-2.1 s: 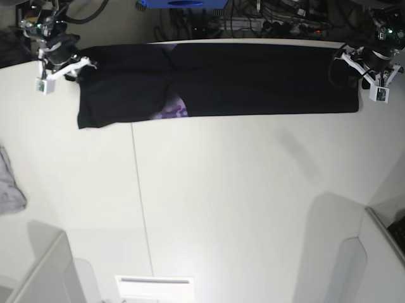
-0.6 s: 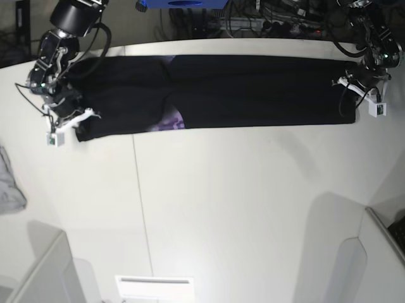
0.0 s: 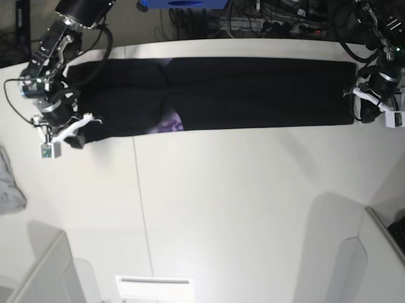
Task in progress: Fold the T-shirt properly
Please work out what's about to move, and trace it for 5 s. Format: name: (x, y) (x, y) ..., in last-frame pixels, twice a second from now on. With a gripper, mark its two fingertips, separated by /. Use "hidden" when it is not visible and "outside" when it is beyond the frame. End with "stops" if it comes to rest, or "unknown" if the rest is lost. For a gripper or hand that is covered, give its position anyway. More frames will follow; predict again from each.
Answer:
black T-shirt with sun print: (212, 96) (212, 96) (212, 96) (212, 96) (212, 95) (196, 95) (186, 96) (180, 96) (177, 96) stops
robot's left gripper: (362, 122)/(362, 122) (376, 97)/(354, 104) (356, 96)/(336, 103) (344, 97)/(342, 97) (344, 102)/(342, 102) (307, 100)/(305, 100) (258, 105)/(256, 105) (225, 101)/(223, 100) (212, 98)/(210, 97) (210, 100)/(208, 100) (213, 102)/(204, 99)
robot's right gripper: (79, 150)/(79, 150) (81, 137)/(81, 137) (87, 130)/(87, 130) (90, 127)/(90, 127) stops

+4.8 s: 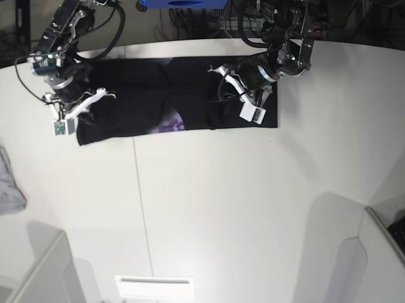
black T-shirt with sun print: (176, 96) (176, 96) (176, 96) (176, 96) (176, 96) (175, 96) (168, 99) (159, 103) (158, 105) (156, 107) (155, 110)
robot's left gripper: (210, 100)/(208, 100) (216, 102)/(195, 96) (229, 115)/(229, 115) (312, 101)/(312, 101) (303, 88)/(303, 88) (285, 94)/(285, 94) (261, 99)/(261, 98) (237, 107)/(237, 107) (235, 113)/(234, 113) (235, 113)/(235, 113) (211, 113)/(211, 113)
robot's right gripper: (92, 127)/(92, 127) (92, 127)/(91, 127) (95, 125)/(94, 125) (83, 119)/(64, 114) (95, 113)/(78, 106) (95, 110)/(88, 107) (89, 109)/(88, 108) (80, 127)/(79, 126) (94, 125)/(92, 125) (126, 123)/(124, 123) (122, 134)/(120, 134)

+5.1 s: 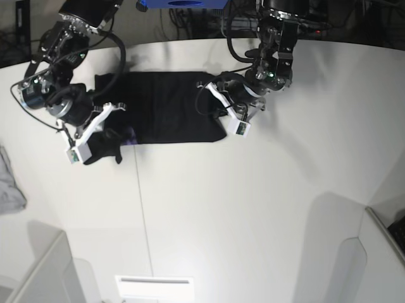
black T-shirt with sun print: (155, 110) (156, 115) (163, 116) (170, 115) (175, 115) (176, 115) (177, 114) (180, 110) stops
robot's left gripper: (209, 115)/(208, 115) (202, 123)/(202, 123) (202, 122)/(202, 122) (205, 118)/(205, 118) (216, 112)/(216, 112) (254, 99)/(254, 99) (259, 99)/(259, 99) (279, 98)/(279, 98) (318, 96)/(318, 96) stops
robot's right gripper: (118, 139)/(116, 139) (124, 142)/(122, 142) (146, 138)/(144, 138) (166, 135)/(165, 135) (183, 136)/(182, 136) (176, 138)/(175, 138) (176, 135)/(174, 135) (185, 134)/(174, 132) (169, 135)/(168, 135) (191, 107)/(191, 107) (219, 108)/(219, 108)

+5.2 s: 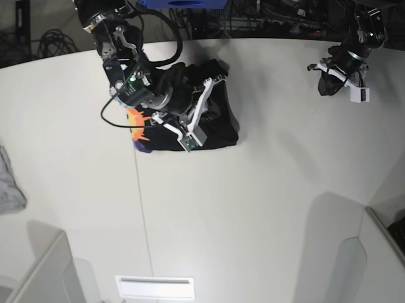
black T-shirt with sun print: (182, 108) (182, 108) (182, 108) (182, 108) (183, 109) (194, 109) (215, 108) (224, 101) (216, 101) (206, 98) (199, 96)
robot's left gripper: (320, 96)/(320, 96) (290, 102)/(290, 102) (267, 115)/(243, 110) (232, 117)/(210, 115) (215, 122)/(199, 121) (212, 117)/(209, 117) (239, 128)/(235, 126) (229, 125)/(228, 121) (207, 126)/(208, 122) (196, 125)/(197, 120) (185, 118)/(186, 114)
robot's right gripper: (218, 118)/(218, 118) (193, 116)/(192, 116) (157, 113)/(157, 113) (127, 117)/(127, 117) (116, 115)/(116, 115) (116, 115)/(115, 115) (110, 112)/(110, 112) (101, 104)/(101, 104) (106, 91)/(105, 91) stops

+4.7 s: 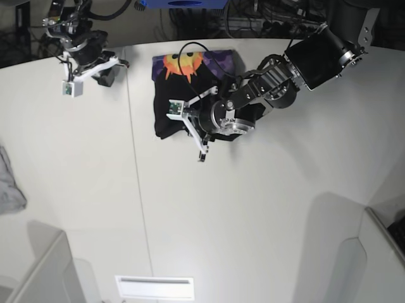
black T-shirt with sun print: (202, 95) (197, 97) (197, 98) (198, 104) (200, 110) (200, 111) (200, 111) (201, 111) stops
robot's left gripper: (187, 119)/(188, 115) (183, 120)/(184, 115) (183, 121)/(184, 117) (178, 142)/(186, 119) (160, 182)/(168, 155) (195, 192)/(195, 192) (236, 95)/(236, 95) (251, 108)/(251, 108) (257, 98)/(257, 98) (248, 86)/(248, 86) (247, 81)/(247, 81)
robot's right gripper: (106, 89)/(105, 89) (106, 89)/(106, 89) (109, 89)/(109, 89) (109, 89)/(109, 89) (112, 87)/(112, 87) (119, 92)/(118, 92) (136, 92)/(135, 92) (158, 73)/(158, 73) (147, 79)/(147, 79) (182, 95)/(182, 95) (180, 87)/(180, 87)

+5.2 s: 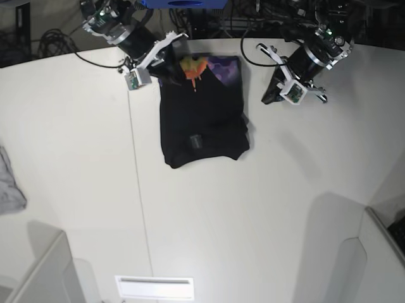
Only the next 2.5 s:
robot's left gripper: (262, 100)/(262, 100) (288, 72)/(288, 72) (318, 28)/(318, 28) outside outside outside
robot's right gripper: (179, 88)/(179, 88) (161, 58)/(161, 58) (157, 13)/(157, 14) outside outside outside

